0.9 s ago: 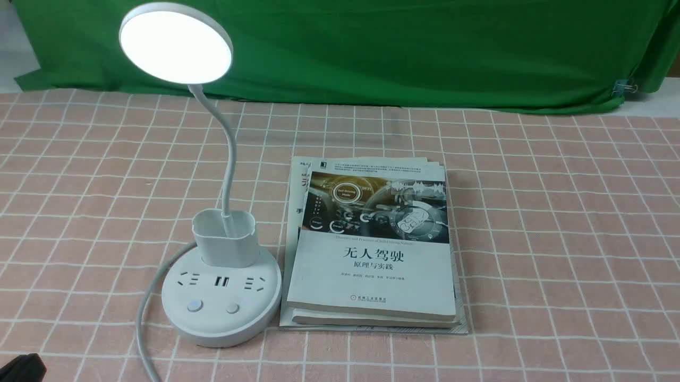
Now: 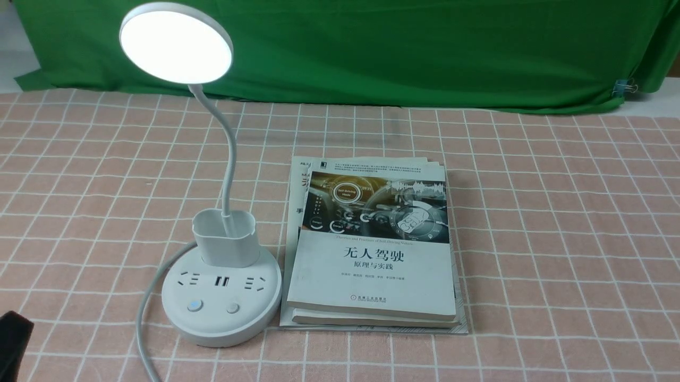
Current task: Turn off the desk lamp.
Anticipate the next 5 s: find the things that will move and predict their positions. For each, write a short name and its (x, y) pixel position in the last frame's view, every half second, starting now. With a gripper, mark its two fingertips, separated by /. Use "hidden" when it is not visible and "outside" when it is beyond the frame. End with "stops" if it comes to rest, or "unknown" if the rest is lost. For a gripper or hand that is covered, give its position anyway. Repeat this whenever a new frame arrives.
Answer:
robot's left gripper: (1, 310)/(1, 309) (12, 272)/(13, 272) (163, 315)/(164, 315) (244, 284)/(244, 284) (245, 287)/(246, 288) (243, 269)/(243, 269) (245, 287)/(246, 287) (241, 267)/(241, 267) (205, 268)/(206, 268) (135, 304)/(135, 305) (114, 314)/(115, 314)

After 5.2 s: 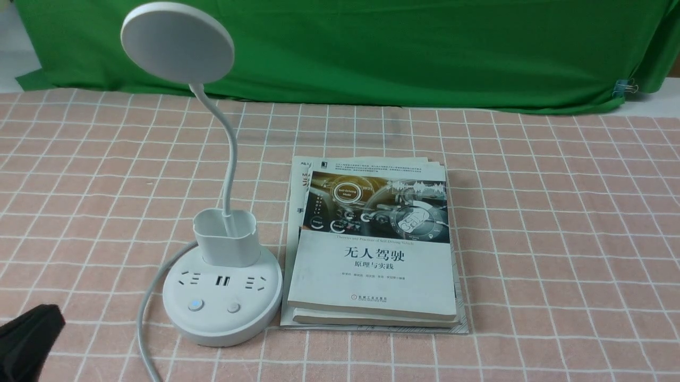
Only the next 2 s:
robot's left gripper: (53, 297)/(54, 297) (37, 346)/(37, 346) stops

